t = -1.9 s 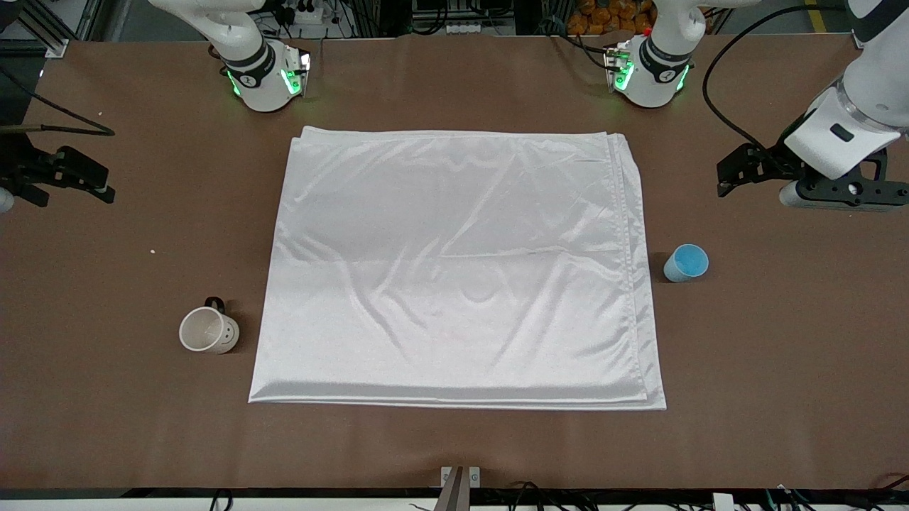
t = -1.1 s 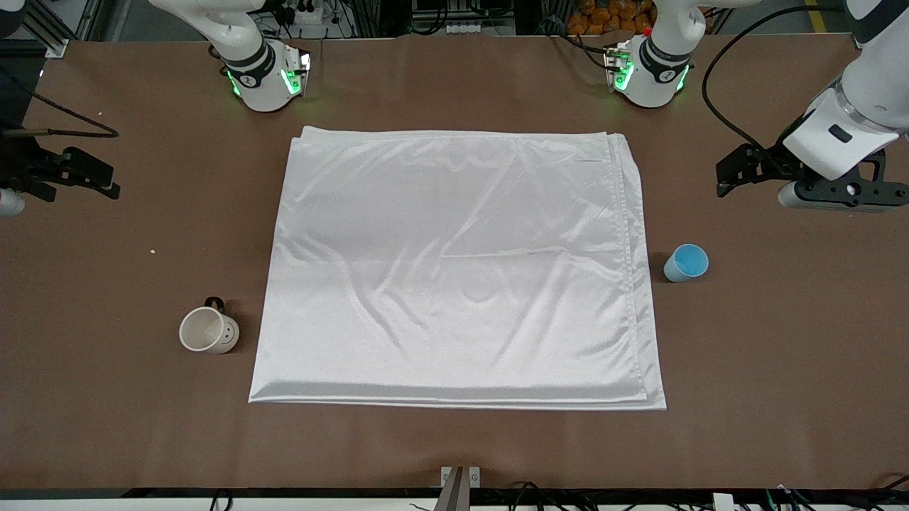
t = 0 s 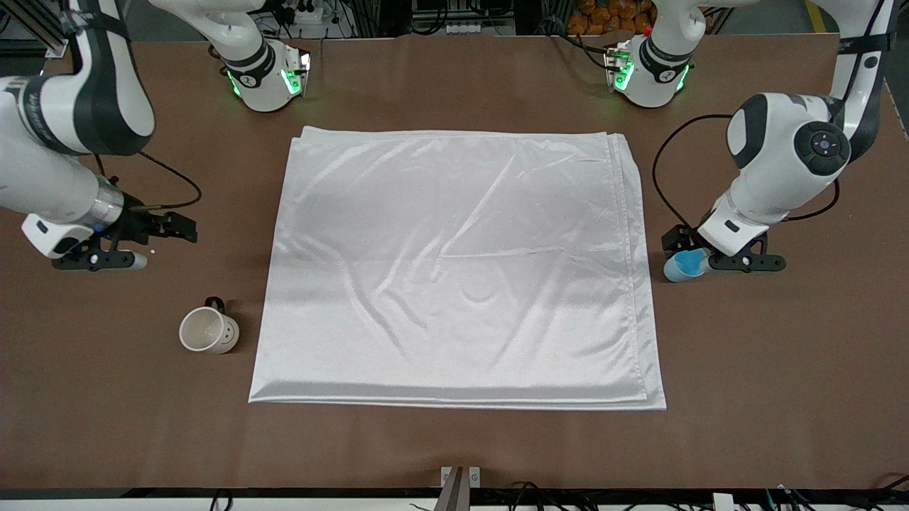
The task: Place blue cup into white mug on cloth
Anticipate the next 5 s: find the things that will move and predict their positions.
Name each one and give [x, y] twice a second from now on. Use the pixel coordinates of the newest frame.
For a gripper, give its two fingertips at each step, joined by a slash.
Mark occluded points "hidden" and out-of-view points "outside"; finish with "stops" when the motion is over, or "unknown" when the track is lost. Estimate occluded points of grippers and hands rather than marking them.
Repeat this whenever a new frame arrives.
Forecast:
white mug with black handle: [209, 329] [209, 329] [209, 329] [209, 329] [210, 339] [260, 327] [342, 301] [425, 274] [459, 267] stops
blue cup: [686, 263] [686, 263] [686, 263] [686, 263] [687, 265] [700, 268] [722, 272] [743, 275] [751, 261] [744, 258] [736, 258]
robot's left gripper: [668, 256]/[711, 257] [655, 265]/[692, 265] [650, 264]/[685, 264] [658, 265]/[680, 265] [671, 267]/[672, 267] [673, 270]/[674, 270] [693, 281]/[695, 281] [727, 274]/[729, 274] [738, 258]/[740, 258] [730, 257]/[732, 257] [727, 256]/[729, 256]
robot's right gripper: [148, 239]/[193, 238] [189, 269]/[228, 268] [199, 286]/[237, 285] [211, 299]/[234, 298] [213, 308]/[221, 308] [244, 306]/[253, 304] [357, 266]/[366, 266] [428, 242]/[437, 242] [458, 241]/[466, 241] [464, 237]/[471, 237] [460, 238]/[480, 237]

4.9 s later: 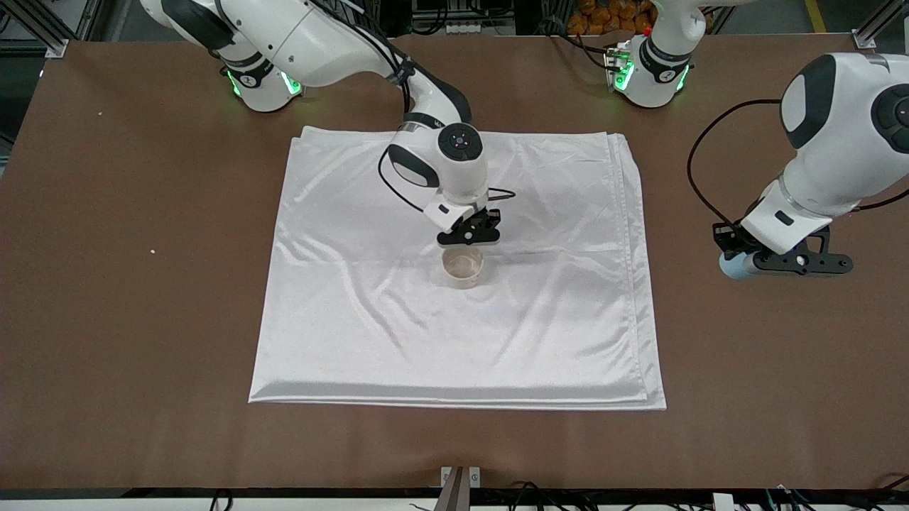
blue cup: [741, 258] [713, 256] [644, 242] [556, 229] [499, 233] [479, 243] [467, 254] [462, 260] stops
robot's left gripper: [728, 256]/[730, 256] [701, 253]/[703, 253] [642, 244]/[644, 245] [537, 233]/[538, 233] [478, 232]/[479, 232] [462, 254]/[464, 254] [453, 257]/[455, 257] [448, 257]/[450, 257] [444, 257]/[455, 257] [430, 257]/[470, 255] [478, 245]/[523, 239]
robot's right gripper: [461, 238]/[477, 237] [447, 237]/[486, 235] [390, 212]/[437, 219] [265, 212]/[318, 217] [163, 227]/[218, 228] [73, 228]/[128, 225] [63, 226]/[123, 221] [51, 215]/[113, 210] [56, 206]/[117, 202] stops

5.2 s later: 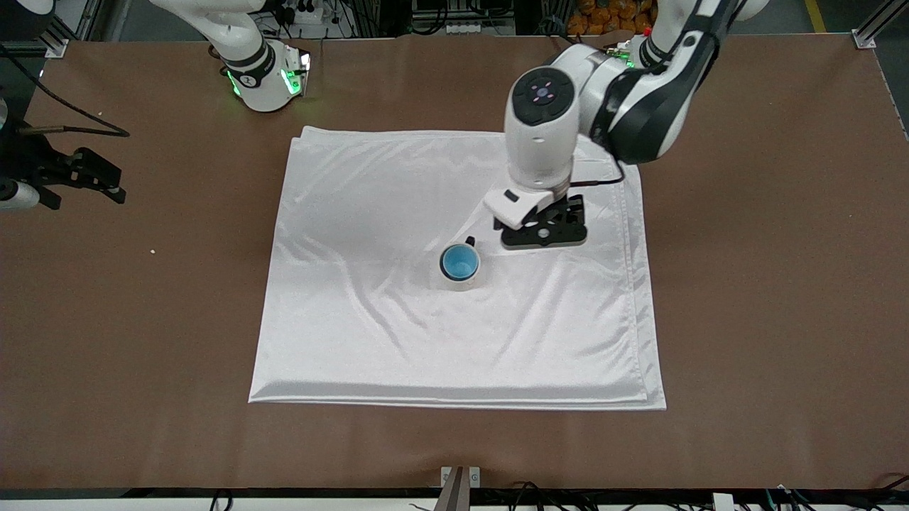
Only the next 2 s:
robot's left gripper: [513, 234]/[561, 231] [619, 190]/[674, 190] [683, 185]/[742, 186] [690, 194]/[750, 195] [688, 199]/[747, 200]

